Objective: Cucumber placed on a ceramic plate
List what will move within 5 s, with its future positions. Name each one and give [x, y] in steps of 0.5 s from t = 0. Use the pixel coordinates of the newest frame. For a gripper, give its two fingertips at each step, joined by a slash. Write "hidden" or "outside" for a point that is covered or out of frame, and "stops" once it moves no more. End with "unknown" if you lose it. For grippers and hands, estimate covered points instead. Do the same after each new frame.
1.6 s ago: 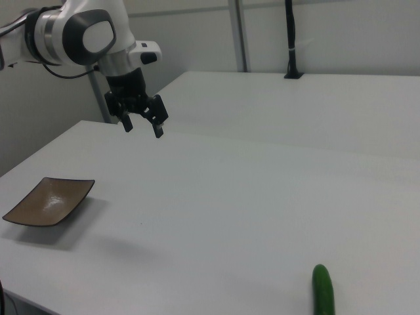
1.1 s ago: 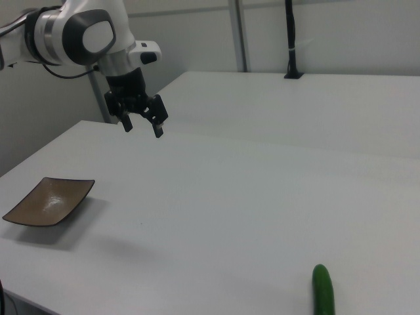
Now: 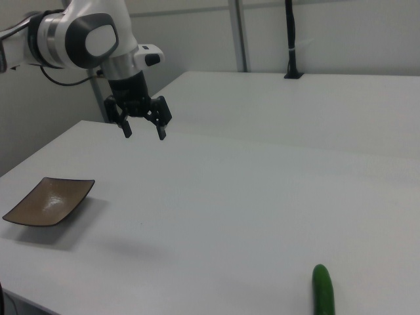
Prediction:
green cucumber: [324, 297] [324, 297] [324, 297] [324, 297] [324, 297] [324, 297] [324, 297] [323, 297] [323, 297] [323, 297] [314, 287]
gripper: [163, 139]/[131, 138] [173, 143]/[140, 143] [191, 148]/[157, 147] [221, 155]/[185, 153] [250, 174]/[210, 173] [286, 209]/[245, 207] [318, 245]/[274, 243] [338, 274]/[294, 270] [346, 298]/[302, 294] [347, 311]/[306, 306] [337, 314]/[317, 312]

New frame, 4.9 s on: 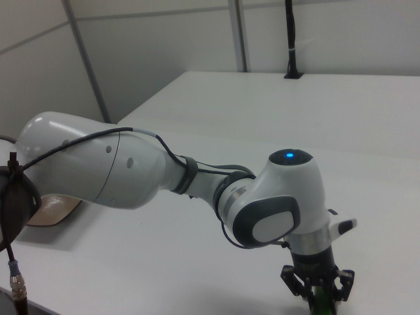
green cucumber: [322, 297] [293, 261] [263, 224] [217, 200] [161, 183] [106, 165] [77, 166] [67, 180] [57, 194] [54, 198] [54, 198]
gripper: [337, 314]/[317, 311] [331, 308]/[311, 306] [288, 244]/[269, 243] [228, 188]/[211, 188] [171, 166]/[155, 167] [113, 160]/[100, 159] [76, 173]/[64, 171] [62, 188]/[51, 186] [59, 200]/[48, 197] [63, 191]/[40, 186] [75, 155]/[52, 149]

